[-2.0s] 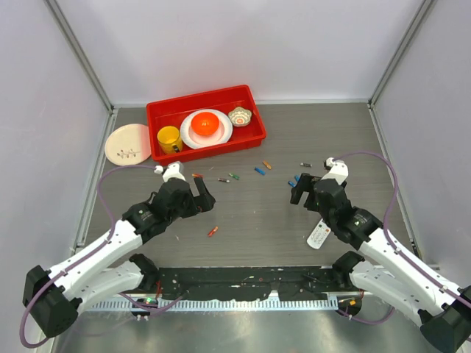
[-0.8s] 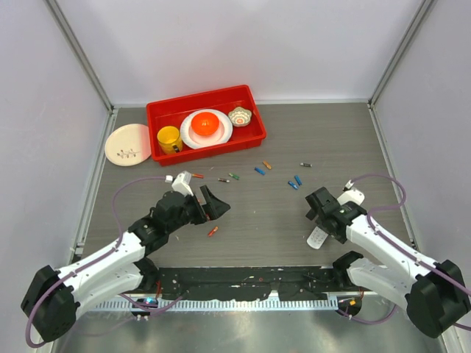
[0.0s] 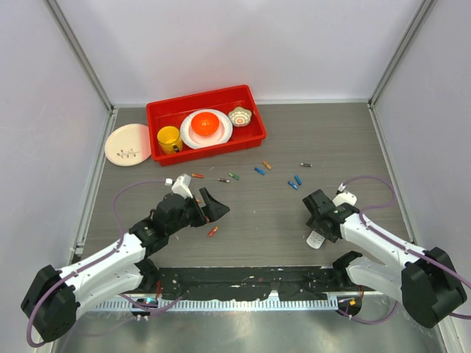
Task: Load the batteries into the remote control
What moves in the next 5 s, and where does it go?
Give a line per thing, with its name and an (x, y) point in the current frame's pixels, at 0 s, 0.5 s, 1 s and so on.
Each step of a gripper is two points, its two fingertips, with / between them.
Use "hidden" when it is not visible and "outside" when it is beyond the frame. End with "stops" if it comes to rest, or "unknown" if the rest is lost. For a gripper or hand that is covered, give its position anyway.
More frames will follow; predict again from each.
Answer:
white remote control: (325, 229) (297, 210) (259, 204) (251, 206) (251, 206) (251, 206) (251, 206) (250, 206) (242, 204) (233, 191) (234, 186)
robot's left gripper: (211, 213)/(228, 208) (206, 212)/(223, 206) (191, 215)/(210, 208) (190, 219)/(210, 212) (208, 207)/(231, 202) (237, 202)/(262, 203) (240, 201)/(264, 203) (244, 202)/(256, 204) (240, 201)/(253, 202) (232, 181)/(236, 181) (238, 176)/(236, 177)
robot's right gripper: (315, 226)/(328, 234) (290, 207)/(304, 211) (249, 206)/(262, 206) (240, 208)/(260, 208) (263, 190)/(287, 193) (280, 201)/(304, 205) (285, 203)/(308, 208) (289, 203)/(312, 209) (280, 202)/(304, 205) (248, 204)/(265, 199) (237, 210)/(246, 201)

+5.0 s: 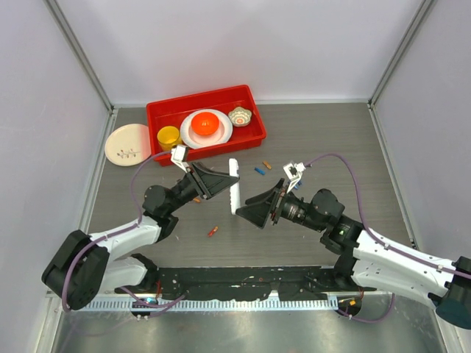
white remote control: (234, 186) (233, 186) (233, 186) (234, 186) (252, 180) (251, 185) (251, 185) (251, 185) (236, 193) (220, 198) (219, 201)
white battery cover: hidden hidden hidden hidden hidden hidden hidden hidden (243, 204) (230, 207) (227, 211)
robot's left gripper: (238, 176)/(236, 177) (238, 176)/(236, 178) (237, 176)/(236, 178) (234, 177)/(234, 180) (228, 177)/(243, 175) (239, 182)/(254, 182) (248, 179)/(259, 179) (254, 180)/(258, 180) (236, 185)/(240, 185) (220, 190)/(224, 189) (220, 194)/(224, 194)
robot's right gripper: (237, 210)/(245, 201) (229, 208)/(238, 201) (226, 206)/(232, 201) (229, 207)/(235, 202) (253, 203)/(265, 196) (252, 207)/(264, 200) (252, 208)/(264, 201) (251, 208)/(264, 201) (253, 199)/(274, 193) (255, 208)/(267, 210) (243, 205)/(251, 206)

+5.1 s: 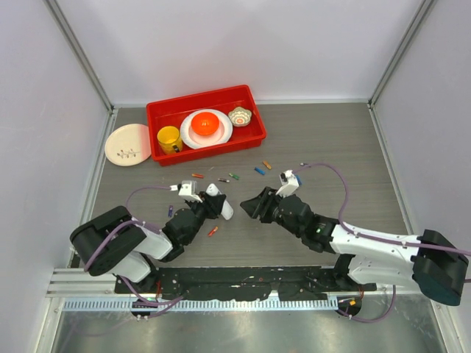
robot's right gripper: (242, 203)/(250, 204) (233, 206)/(238, 208) (229, 211)/(234, 215) (227, 212)/(231, 215) (226, 211)/(229, 214) stops

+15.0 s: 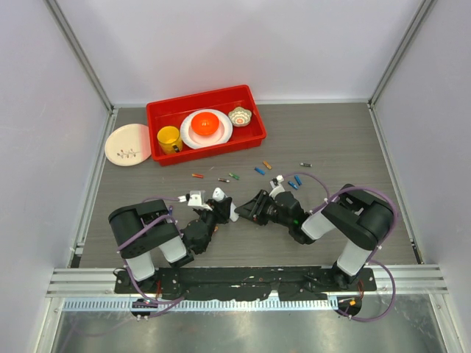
white remote control: (226, 204) (225, 204) (225, 204) (226, 204) (227, 204) (227, 205) (227, 206) (225, 208) (218, 209) (214, 201) (223, 210)
white battery cover: (233, 213) (233, 212) (233, 212) (234, 211) (235, 211) (236, 210) (237, 210) (243, 213) (245, 217) stops
robot's left gripper: (225, 198)/(230, 198) (225, 198)/(230, 198) (224, 198)/(229, 198) (225, 198)/(230, 198) (226, 198)/(231, 199) (225, 199)/(230, 199) (225, 200)/(230, 200) (224, 202)/(229, 202) (219, 202)/(224, 202) (215, 189)/(219, 189) (223, 204)/(226, 204)
robot's right gripper: (235, 210)/(239, 213) (237, 212)/(238, 212) (237, 212)/(238, 212) (239, 212)/(239, 212) (240, 213)/(241, 214) (243, 210)/(244, 211) (246, 208)/(247, 209) (250, 206)/(252, 207) (255, 205)/(262, 209) (265, 180)/(275, 180) (273, 183)/(292, 180)

